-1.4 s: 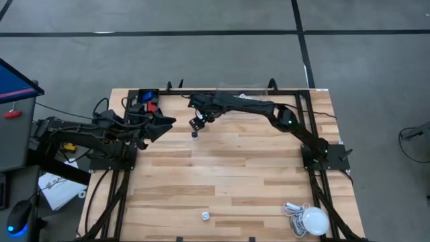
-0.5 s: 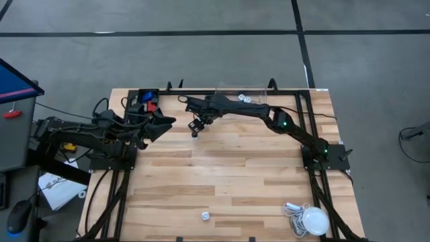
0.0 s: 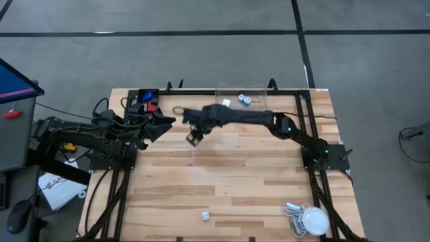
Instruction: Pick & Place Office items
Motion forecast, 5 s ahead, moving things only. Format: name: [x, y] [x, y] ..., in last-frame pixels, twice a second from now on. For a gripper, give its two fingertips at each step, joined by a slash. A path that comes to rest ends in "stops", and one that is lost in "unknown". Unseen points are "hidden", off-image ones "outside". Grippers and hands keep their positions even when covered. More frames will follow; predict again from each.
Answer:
white and red stamp: [206, 216] [206, 216] [206, 216] [206, 216] [206, 216] [206, 216] [206, 216] [206, 216] [206, 216] [206, 214] [210, 194]
robot's left gripper: [176, 119]/[172, 125] [176, 120]/[172, 126] [169, 125]/[165, 131] [170, 137]/[167, 142] [172, 142]/[170, 148] [177, 169]/[175, 176] [182, 215]/[179, 225] [199, 209]/[198, 223] [206, 209]/[206, 224] [210, 208]/[209, 222] [216, 200]/[217, 206]
robot's right gripper: [197, 132]/[203, 126] [192, 138]/[199, 129] [207, 153]/[212, 142] [215, 174]/[219, 162] [215, 212]/[214, 198] [218, 230]/[218, 215] [218, 225]/[222, 212] [225, 228]/[229, 215] [231, 234]/[235, 221] [232, 233]/[236, 220] [231, 229]/[236, 217]

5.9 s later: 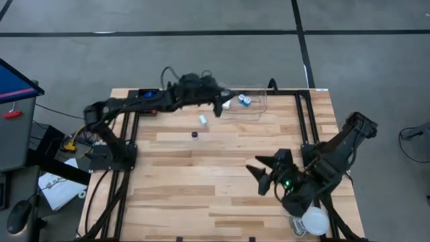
white and red stamp: [224, 93] [242, 95] [245, 99] [245, 100] [237, 112] stops
robot's left gripper: [231, 92]/[233, 97] [249, 95]/[251, 98] [244, 101]/[247, 104] [244, 100]/[247, 103] [246, 95]/[251, 100] [211, 108]/[215, 114] [193, 133]/[195, 142] [198, 133]/[200, 142] [197, 129]/[200, 139] [197, 129]/[201, 138] [200, 133]/[202, 137]
robot's right gripper: [246, 166]/[255, 157] [247, 156]/[256, 150] [259, 145]/[267, 139] [261, 139]/[269, 133] [261, 140]/[269, 134] [264, 140]/[271, 134] [264, 137]/[272, 130] [264, 139]/[271, 132] stops

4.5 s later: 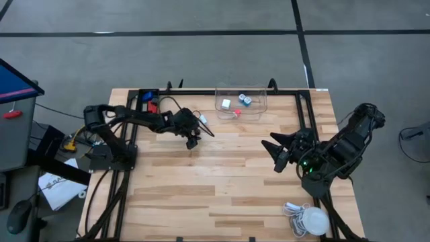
black and white stamp: [197, 134] hidden hidden hidden hidden hidden hidden hidden [240, 104] stops
robot's left gripper: [198, 130]/[201, 139] [200, 133]/[202, 137] [225, 124]/[226, 129] [248, 96]/[250, 99] [241, 98]/[244, 101] [237, 98]/[240, 101] [236, 98]/[240, 100] [236, 94]/[243, 100] [237, 91]/[241, 96] [201, 96]/[208, 103] [193, 111]/[204, 110]

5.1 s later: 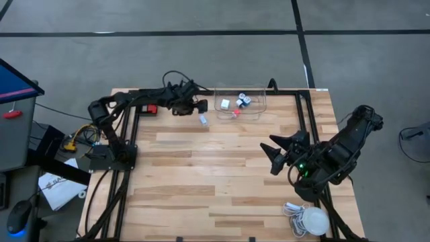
white rectangular stamp: [203, 120] [203, 120] [205, 121] [203, 120] hidden hidden hidden [232, 107] [230, 112] stops
robot's left gripper: [193, 113]/[204, 111] [195, 114]/[205, 112] [200, 121]/[209, 119] [202, 122]/[205, 121] [211, 110]/[214, 110] [236, 99]/[238, 101] [237, 98]/[239, 100] [233, 101]/[236, 103] [235, 98]/[239, 101] [229, 96]/[229, 96] [222, 97]/[222, 97]
robot's right gripper: [260, 143]/[269, 136] [261, 142]/[270, 134] [261, 143]/[270, 136] [261, 143]/[270, 136] [262, 141]/[271, 135] [263, 134]/[272, 129] stops

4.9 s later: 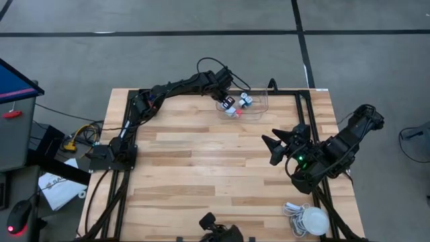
robot's left gripper: [223, 97]/[223, 97] [222, 96]/[222, 96] [220, 66]/[220, 66] [186, 102]/[186, 102] [185, 136]/[185, 136] [175, 140]/[175, 140] [172, 135]/[172, 135] stops
robot's right gripper: [262, 135]/[271, 130] [262, 135]/[271, 130] [262, 135]/[271, 130] [261, 139]/[270, 134] [257, 145]/[265, 141] [258, 148]/[265, 144] [259, 149]/[265, 145] [249, 151]/[257, 141] [225, 159]/[222, 141] [267, 135]/[265, 118] [280, 141]/[278, 129]

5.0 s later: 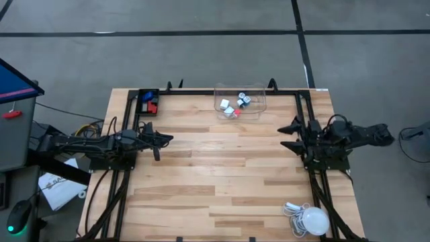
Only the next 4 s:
robot's right gripper: [280, 141]/[278, 129] [281, 160]/[276, 146] [272, 154]/[270, 142] [270, 152]/[268, 140] stops

